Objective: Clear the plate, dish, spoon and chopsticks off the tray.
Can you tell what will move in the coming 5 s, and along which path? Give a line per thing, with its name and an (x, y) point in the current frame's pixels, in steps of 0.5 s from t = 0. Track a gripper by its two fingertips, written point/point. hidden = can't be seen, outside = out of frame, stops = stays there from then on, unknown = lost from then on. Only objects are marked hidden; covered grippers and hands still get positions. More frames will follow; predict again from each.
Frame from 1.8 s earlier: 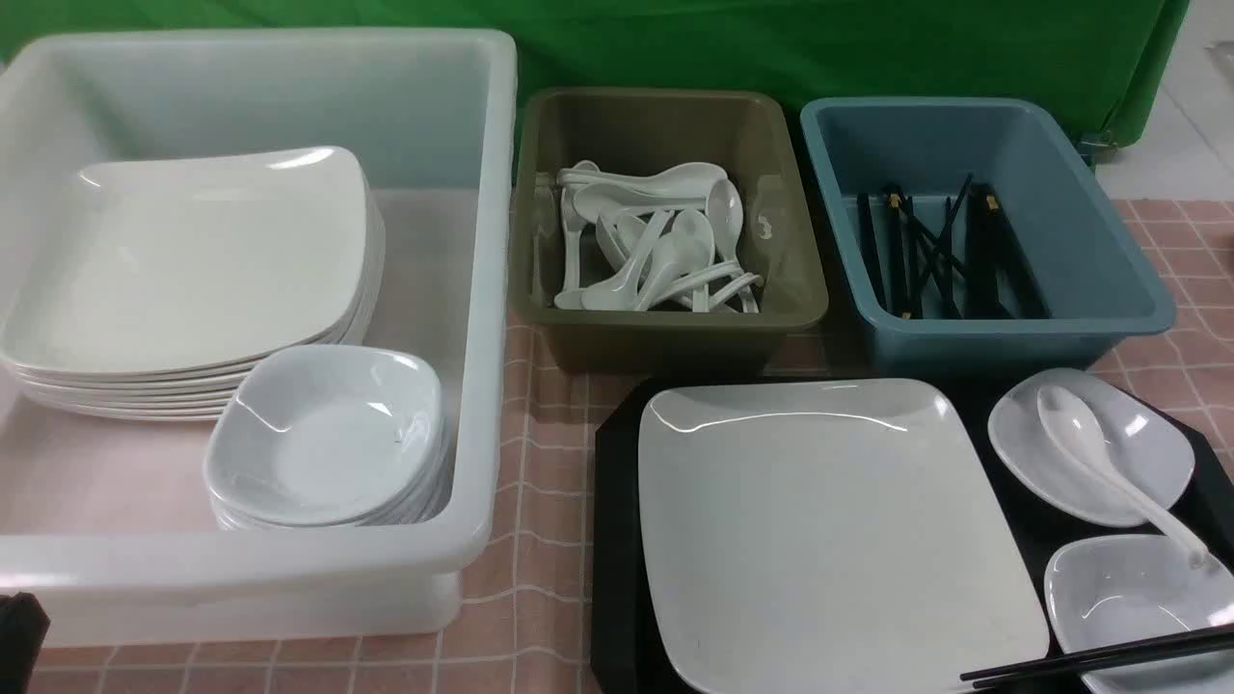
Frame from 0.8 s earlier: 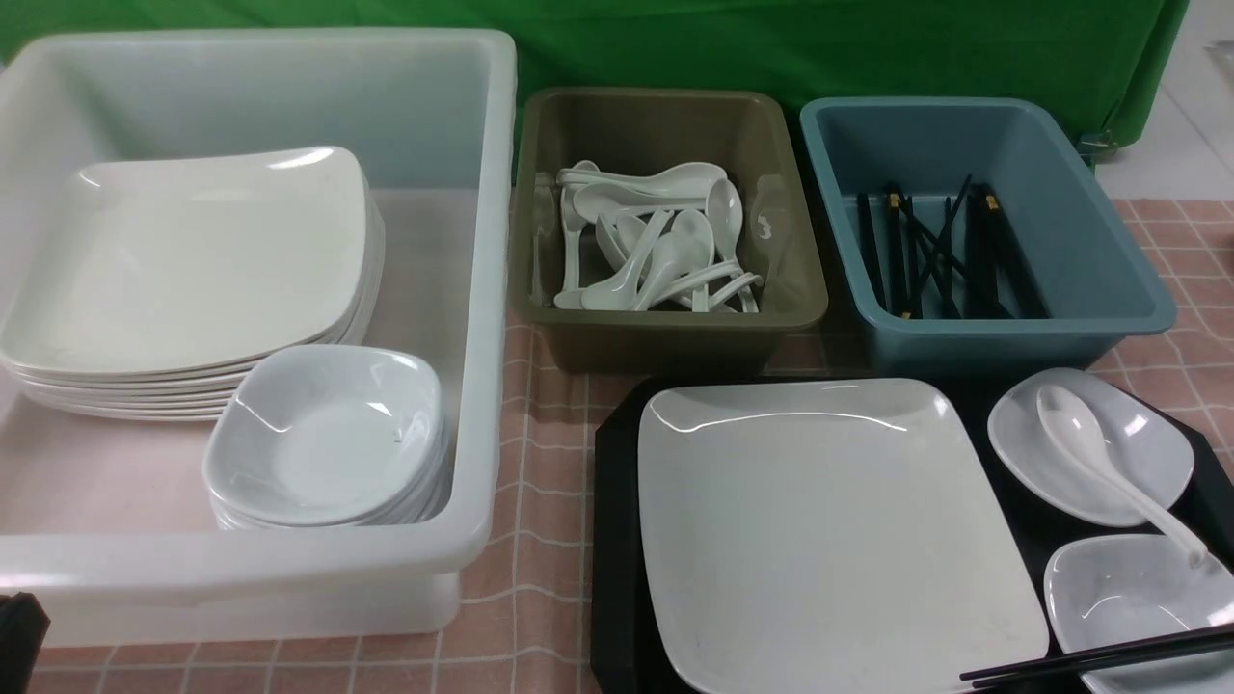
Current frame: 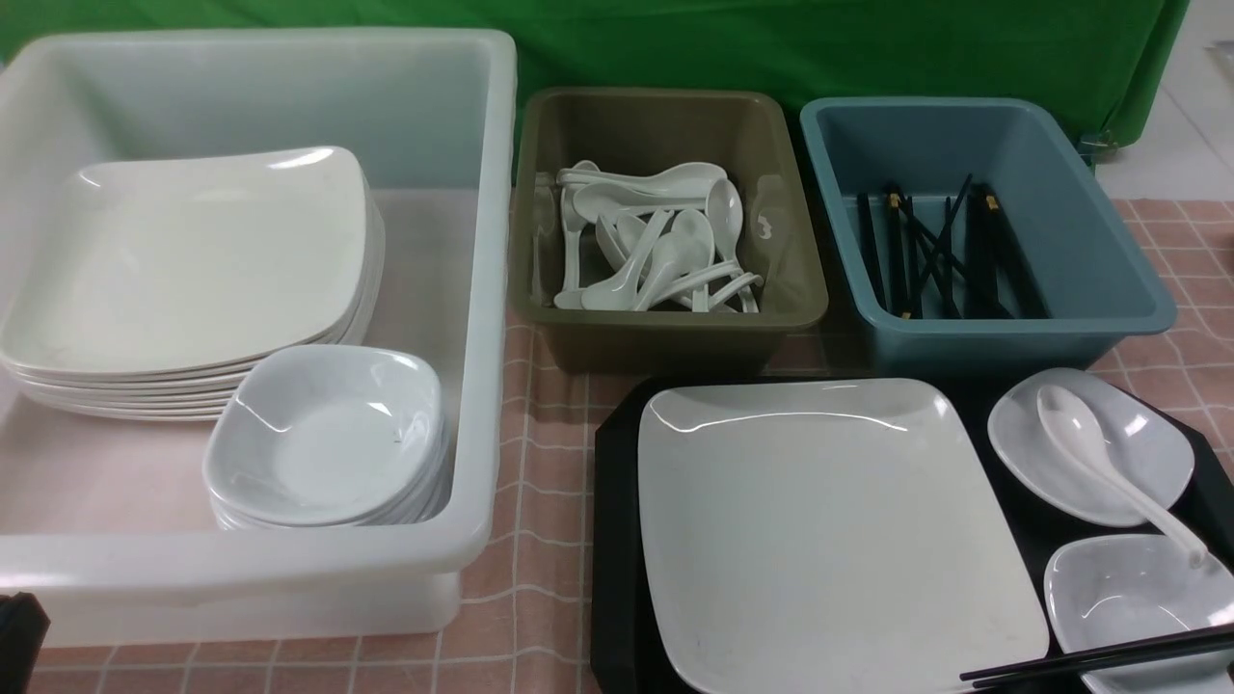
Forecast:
black chopsticks: (1103, 655) (1103, 655) (1103, 655) (1096, 642) (1089, 633) hidden hidden (1192, 281) (1102, 271) (989, 258) (922, 251)
robot's right gripper: outside outside (1138, 562)/(1212, 605) (1127, 571)/(1195, 643) (1116, 594)/(1178, 667) (1155, 660)/(1177, 683) (1223, 674)/outside outside (1086, 3)/(1109, 5) (979, 143)/(1021, 148) (1130, 235)/(1138, 234)

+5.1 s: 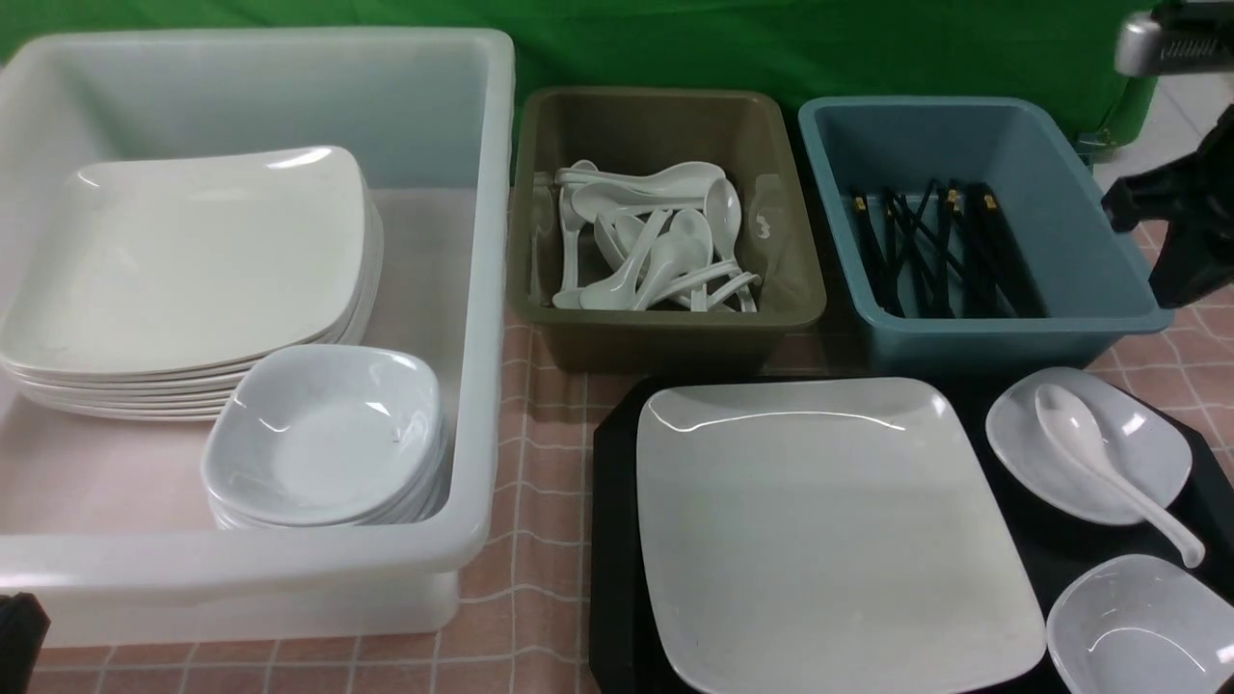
white spoon: (1109, 465) (1109, 465) (1109, 465) (1161, 474) (810, 197) (708, 258) (696, 246) (696, 256) stops
robot's right gripper: (1162, 283)/(1167, 282) (1099, 470)/(1149, 456) (1088, 492)/(1136, 472) (1129, 494)/(1160, 484) (781, 222)/(809, 214) (684, 204)/(742, 190) (908, 195)/(912, 193) (1162, 582)/(1177, 574) outside outside outside

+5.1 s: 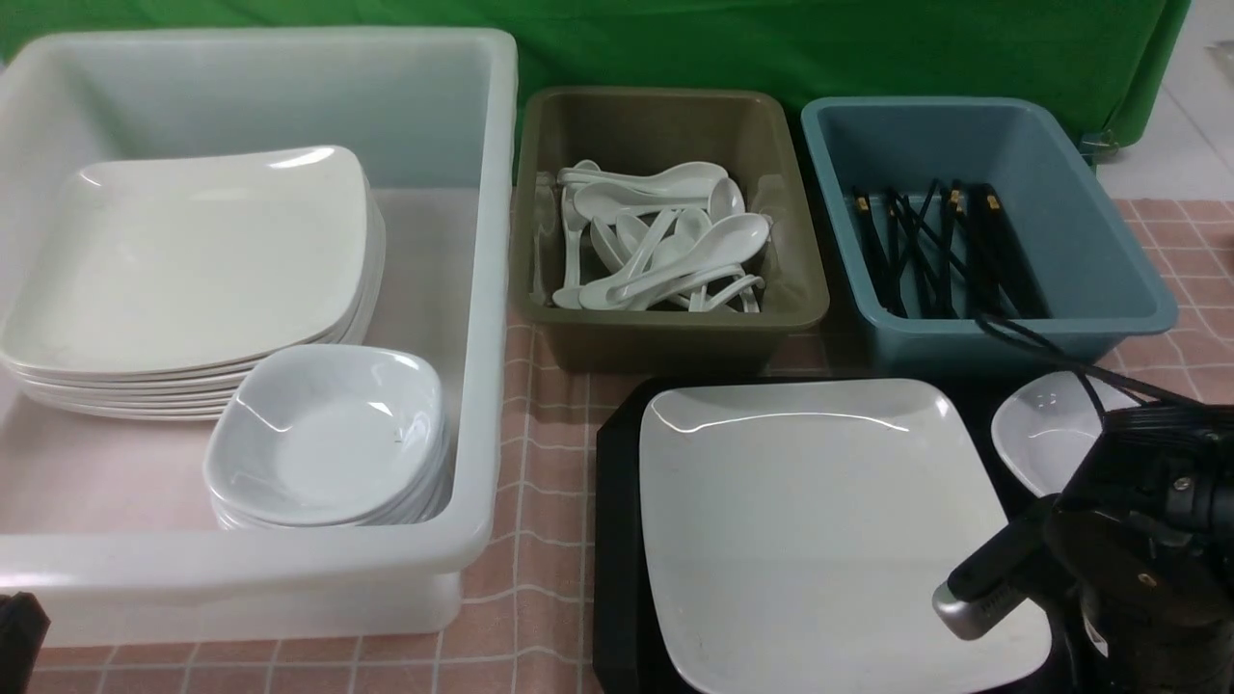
small white dish: hidden hidden (436, 189) (291, 347) (326, 423) stops
small white dish: (1093, 451) (1093, 451) (1093, 451) (1093, 451) (1093, 451) (1093, 451) (1093, 451) (1093, 451) (1106, 443) (779, 390) (367, 327)
robot's right gripper: outside (1099, 567)/(1113, 558) (495, 236)/(506, 224) (329, 419)/(330, 400) (350, 475)/(359, 382) outside (1171, 547)/(1200, 534) (1046, 515)/(1098, 468) (1040, 514)/(1058, 495) (1069, 403)/(1079, 396) (394, 379)/(399, 360)

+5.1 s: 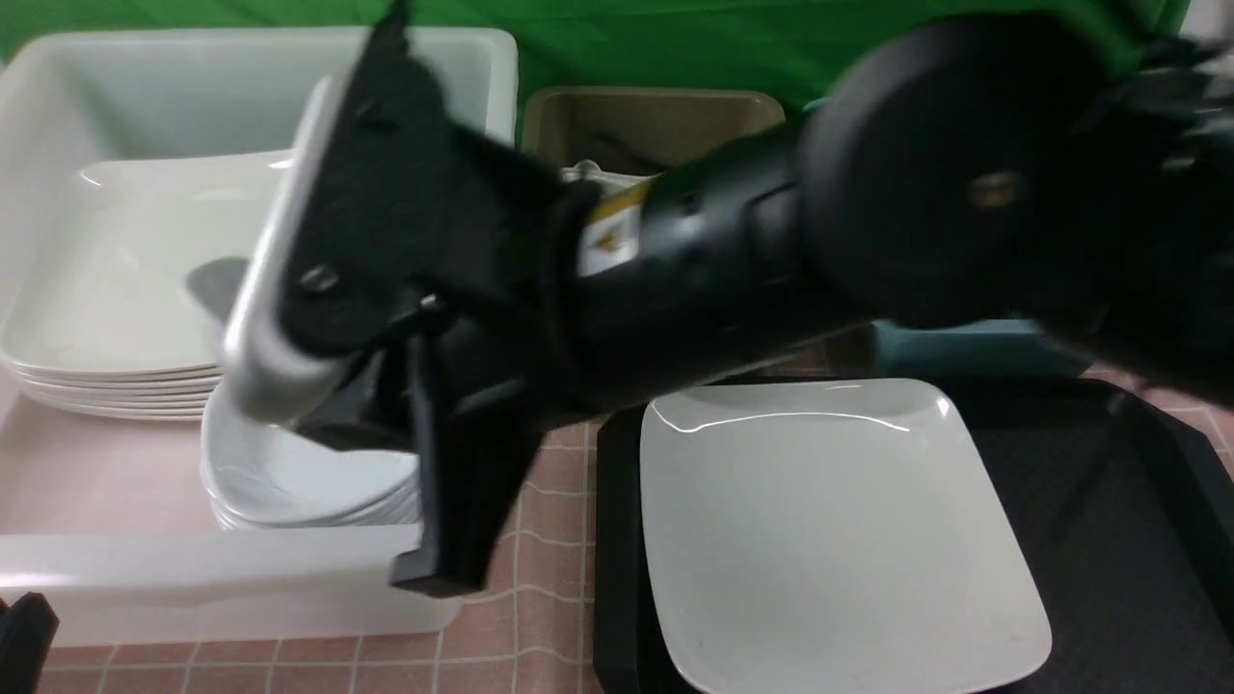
small white dish: (312, 318) (325, 405) (318, 419) stops
large white square plate: (833, 538) (833, 538) (833, 538) (833, 538) (833, 538) (833, 538) (833, 538) (833, 538) (833, 538) (842, 532) (867, 523)
robot's left gripper: (5, 611)/(35, 611) (3, 611)/(38, 611) (1, 611)/(39, 611) outside/(41, 611) outside outside (379, 331)/(380, 331) (763, 637)/(777, 635) outside outside/(789, 682) (777, 664)/(844, 629)
robot's right gripper: (330, 412)/(335, 393) (312, 470)/(316, 422) (360, 415)/(386, 305) (1108, 198)/(1113, 190) outside outside outside outside outside stops

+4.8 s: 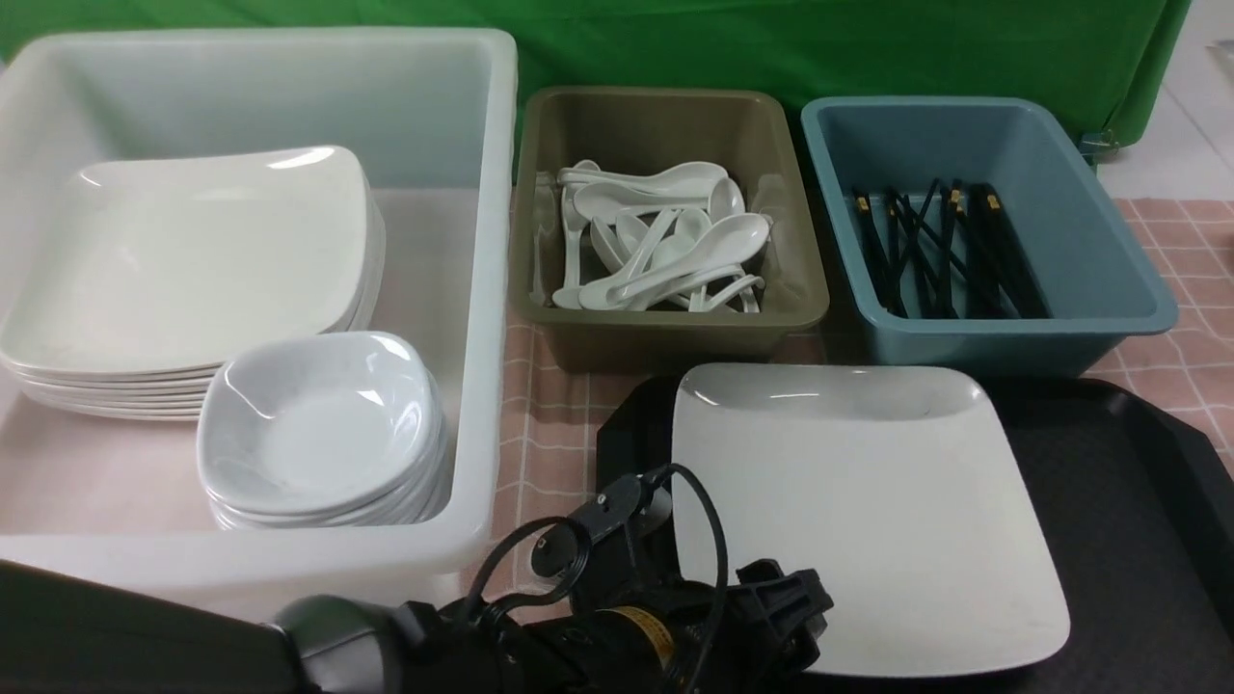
large white square plate: (860, 520) (881, 528) (914, 520) (987, 532) (989, 553) (762, 415) (534, 276) (340, 186) (198, 169) (176, 200) (184, 244)
robot's left gripper: (750, 657)/(816, 620) (752, 673)/(821, 642) (773, 640)/(833, 607) (831, 615)/(835, 612) (820, 615)/(823, 613) (813, 521)/(817, 518) (558, 148)/(562, 144) outside outside outside outside

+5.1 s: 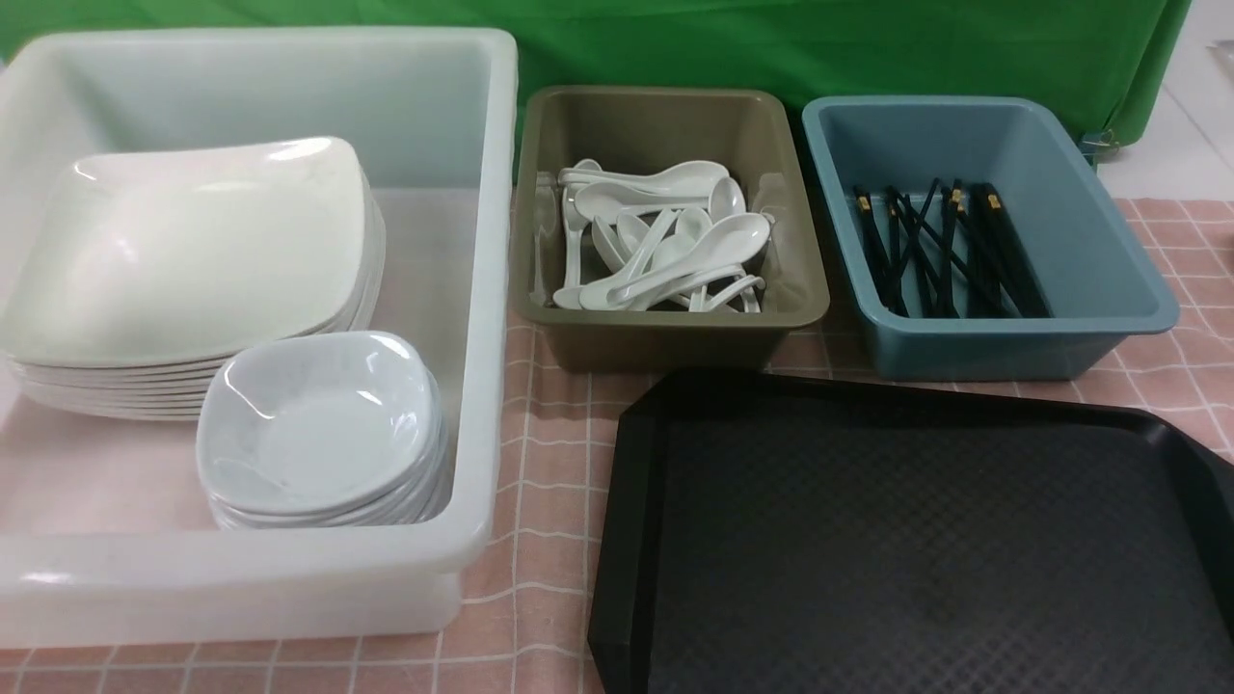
robot's left gripper: outside (164, 144)/(164, 144) (408, 227)/(408, 227) (408, 235)/(408, 235) (408, 235)/(408, 235) (414, 251)/(416, 251) (414, 278)/(415, 278) (379, 358)/(380, 358) (270, 395)/(271, 395) (132, 477)/(134, 478) (51, 523)/(54, 523)

